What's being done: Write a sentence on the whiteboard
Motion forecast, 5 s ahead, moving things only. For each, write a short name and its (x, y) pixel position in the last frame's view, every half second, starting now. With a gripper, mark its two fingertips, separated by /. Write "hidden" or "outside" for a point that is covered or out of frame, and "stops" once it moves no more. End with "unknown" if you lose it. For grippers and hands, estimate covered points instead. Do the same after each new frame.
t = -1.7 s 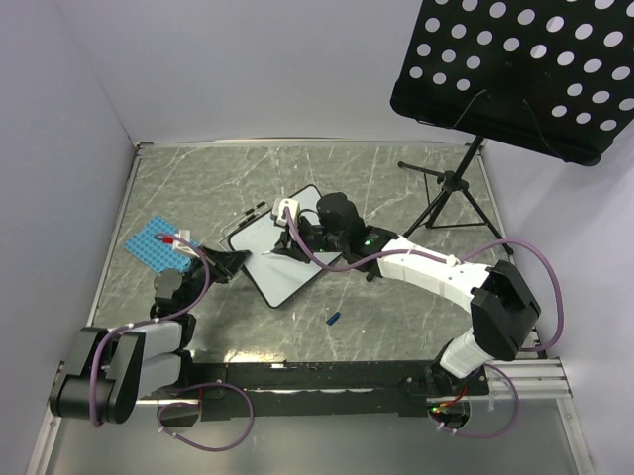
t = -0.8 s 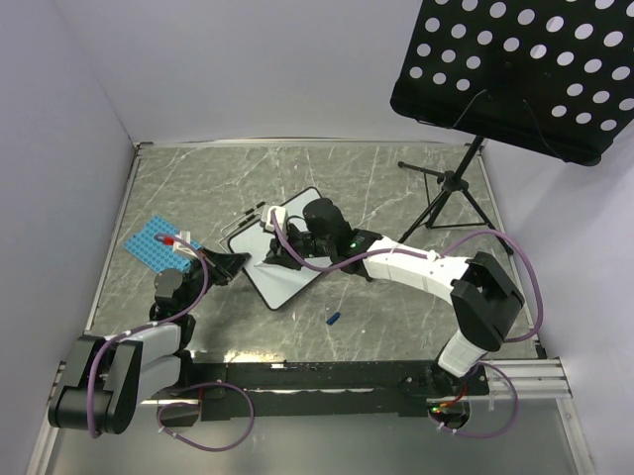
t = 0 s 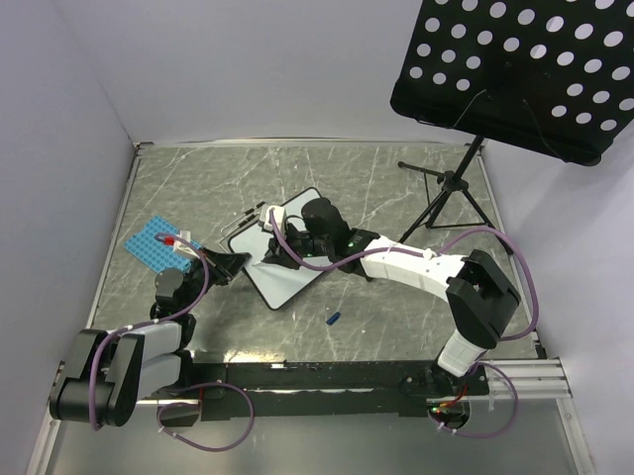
white marker pen: (270, 257) (275, 265) (279, 273) (274, 264) (270, 257) (271, 254) (275, 251) (277, 257) (275, 264) (288, 267) (288, 259)
robot's right gripper: (264, 260)/(265, 257) (266, 264)/(266, 261) (272, 276)/(272, 274) (266, 263)/(266, 260) (263, 261)/(264, 259) (264, 254)/(265, 251) (270, 254)/(270, 251) (272, 260)/(273, 258) (268, 268)/(268, 266) (282, 270)/(282, 267) (282, 261)/(283, 258)

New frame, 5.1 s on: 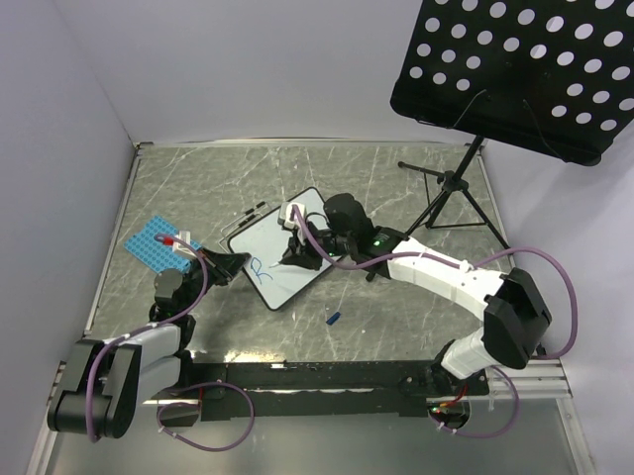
white marker pen: (288, 258) (290, 262) (290, 263) (285, 255) (283, 248) (282, 246) (282, 250) (283, 252) (283, 253) stops
robot's right gripper: (282, 260)/(283, 257) (287, 267)/(287, 265) (285, 265)/(286, 262) (282, 259)/(282, 256) (275, 248)/(276, 246) (274, 247)/(275, 244) (275, 249)/(275, 246) (276, 255)/(276, 253) (277, 253)/(278, 251) (277, 256)/(277, 253) (280, 252)/(281, 249)

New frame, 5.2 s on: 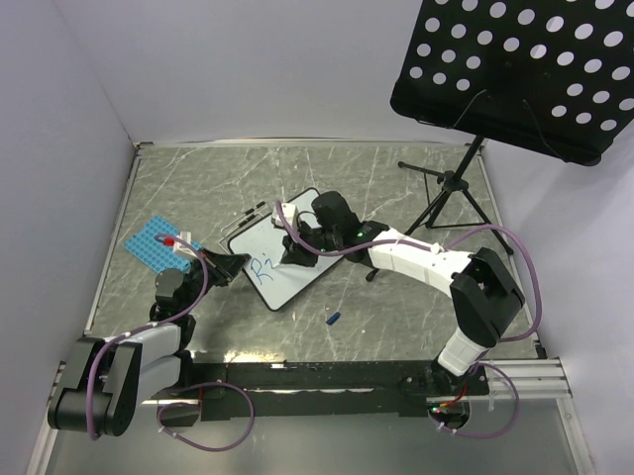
white marker pen: (288, 256) (291, 261) (298, 247) (296, 243) (293, 245) (294, 250) (296, 253) (298, 257) (298, 258) (302, 247) (300, 244)
robot's right gripper: (282, 261)/(283, 258) (285, 266)/(286, 263) (292, 250)/(293, 247) (289, 242)/(290, 240) (286, 247)/(286, 245) (286, 253)/(287, 251) (289, 255)/(290, 253) (292, 260)/(293, 258) (289, 266)/(289, 264) (295, 248)/(296, 246) (294, 247)/(295, 245)

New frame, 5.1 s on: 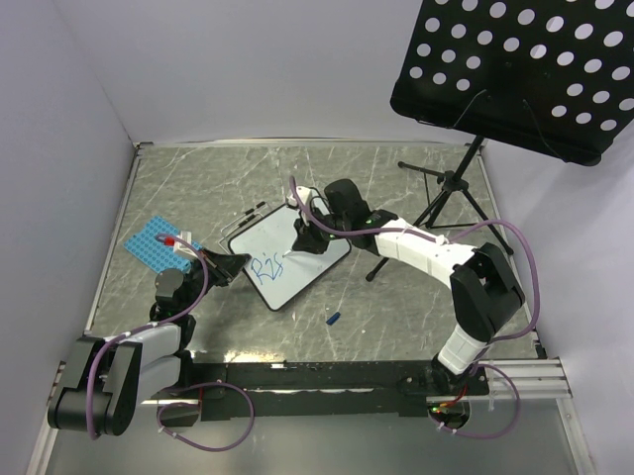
white marker pen: (300, 243) (301, 235) (298, 234) (298, 243) (306, 247) (314, 238) (316, 241) stops
robot's right gripper: (294, 246)/(295, 244) (295, 237)/(296, 234) (290, 236)/(292, 234) (290, 248)/(291, 246) (300, 254)/(301, 252) (308, 237)/(309, 235) (310, 248)/(311, 246) stops

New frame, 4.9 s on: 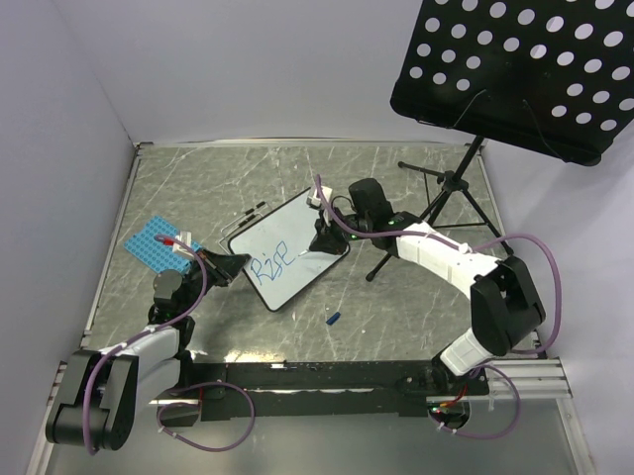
white marker pen: (317, 244) (316, 242) (315, 240) (314, 236) (312, 231) (309, 225) (308, 223) (309, 226) (310, 228) (312, 228) (315, 225)
robot's right gripper: (310, 247)/(311, 245) (308, 245)/(309, 243) (308, 244)/(309, 242) (307, 238)/(308, 235) (306, 233)/(306, 231) (303, 225)/(303, 223) (302, 225)/(303, 222) (303, 230)/(304, 228) (304, 232)/(305, 229) (305, 230)/(306, 228) (311, 225)/(312, 223)

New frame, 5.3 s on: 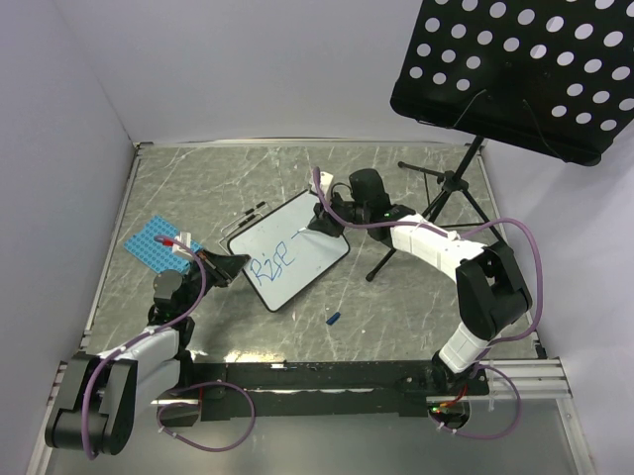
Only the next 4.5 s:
robot's right gripper: (309, 225)/(310, 223) (306, 221)/(307, 219) (307, 225)/(307, 223) (313, 240)/(314, 237) (316, 228)/(317, 225) (313, 220)/(314, 218) (314, 225)/(315, 223) (317, 234)/(318, 232) (314, 225)/(315, 223) (315, 220)/(316, 218)

